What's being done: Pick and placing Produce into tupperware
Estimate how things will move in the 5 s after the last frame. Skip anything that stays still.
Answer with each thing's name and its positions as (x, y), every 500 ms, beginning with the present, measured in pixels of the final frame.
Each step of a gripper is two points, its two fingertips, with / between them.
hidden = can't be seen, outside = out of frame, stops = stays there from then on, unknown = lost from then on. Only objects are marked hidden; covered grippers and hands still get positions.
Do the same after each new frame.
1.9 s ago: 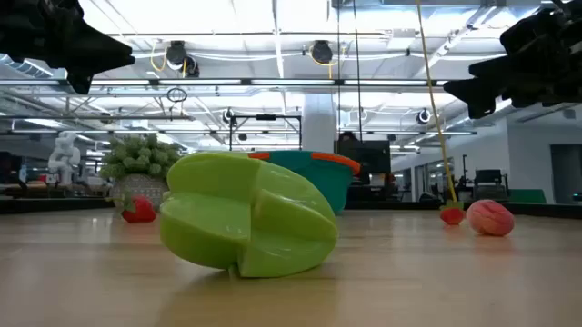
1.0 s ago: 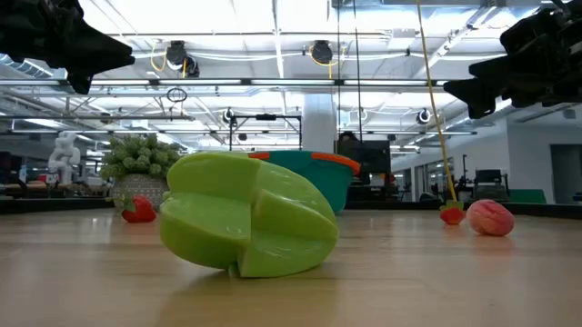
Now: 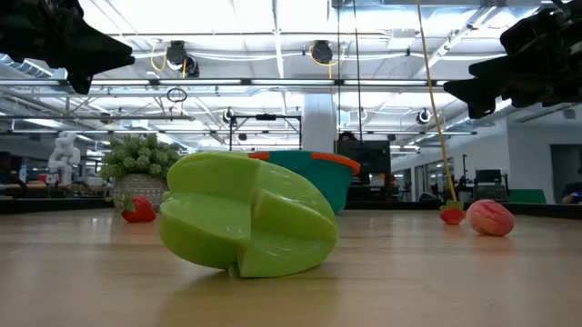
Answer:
robot's left gripper: (136, 60)/(134, 52) (136, 60)/(134, 52) (137, 55)/(135, 47) (138, 54)/(135, 45) (154, 54)/(148, 42) (182, 113)/(181, 103) (227, 158)/(232, 151) (261, 157)/(268, 150) (276, 134)/(282, 125) (285, 118)/(290, 105) (290, 112)/(302, 83)
robot's right gripper: (470, 89)/(447, 104) (470, 48)/(446, 69) outside/(457, 26) outside/(462, 15) outside outside outside outside stops

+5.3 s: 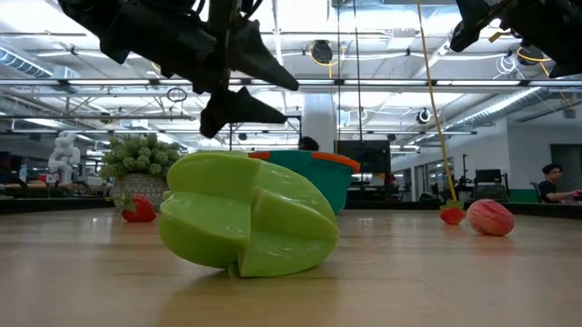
robot's left gripper: (287, 117)/(297, 84) (265, 149)/(277, 126) (245, 166)/(265, 152) (240, 194)/(263, 183) (239, 197)/(263, 187) (241, 195)/(265, 186) (250, 196)/(273, 186) (243, 203)/(266, 194) (242, 202)/(266, 193) (244, 202)/(267, 193) (257, 214)/(281, 204)

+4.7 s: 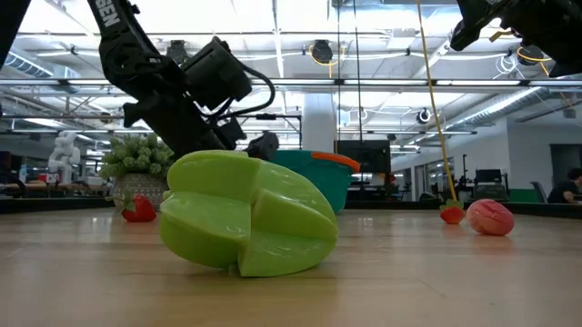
robot's left gripper: (247, 214)/(271, 205) (257, 214)/(281, 206) (259, 212)/(280, 205) (268, 208)/(277, 205) (273, 207)/(273, 207) (273, 209)/(273, 209) (267, 215)/(267, 215) (265, 177)/(265, 177) (266, 173)/(266, 173) (281, 95)/(281, 95) (273, 106)/(273, 106)

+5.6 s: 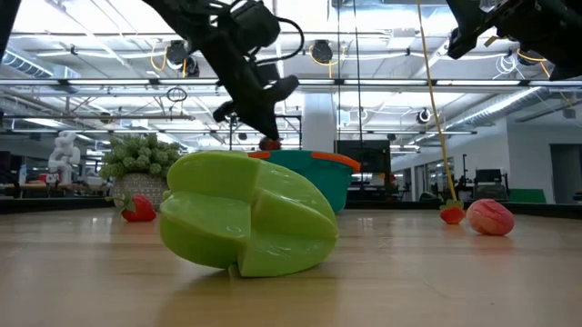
robot's left gripper: (280, 139)/(280, 139) (282, 157)/(282, 157) (282, 172)/(282, 172) (280, 182)/(280, 182) (284, 183)/(284, 183) (282, 183)/(291, 181) (286, 143)/(296, 138) (279, 60)/(286, 48) (305, 78)/(314, 66) (318, 79)/(327, 69) (317, 81)/(323, 76)

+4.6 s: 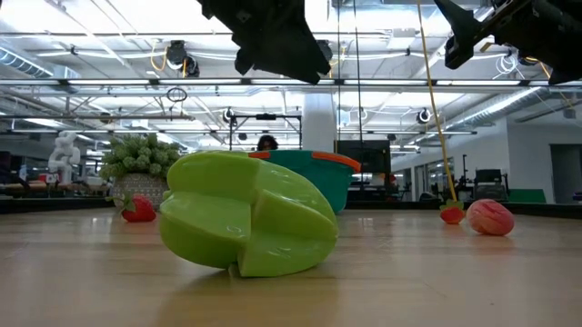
robot's left gripper: (320, 77)/(329, 68) (308, 90)/(314, 87) (297, 101)/(299, 105) (294, 112)/(285, 117) (294, 132)/(277, 135) (309, 154)/(292, 168) (310, 161)/(294, 173) (309, 183)/(292, 202) (302, 188)/(285, 205) (295, 193)/(275, 209) (290, 207)/(272, 224)

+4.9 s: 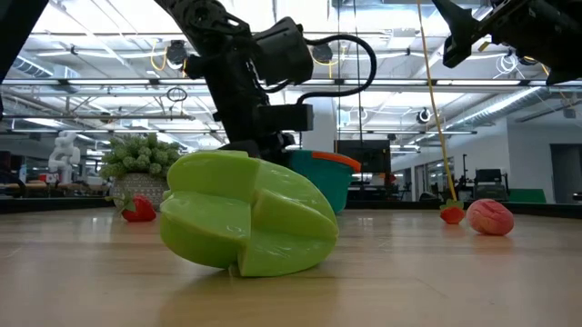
brown kiwi: hidden hidden hidden hidden (315, 201) (317, 201) (319, 201) (324, 201) (328, 201) (331, 201) (335, 195)
robot's left gripper: (290, 206)/(272, 222) (289, 206)/(273, 221) (291, 196)/(282, 208) (300, 158)/(295, 164) (304, 160)/(307, 165) (317, 168)/(332, 168) (313, 188)/(331, 190) (313, 192)/(330, 195) (314, 210)/(333, 216) (315, 213)/(333, 218) (320, 209)/(335, 211)

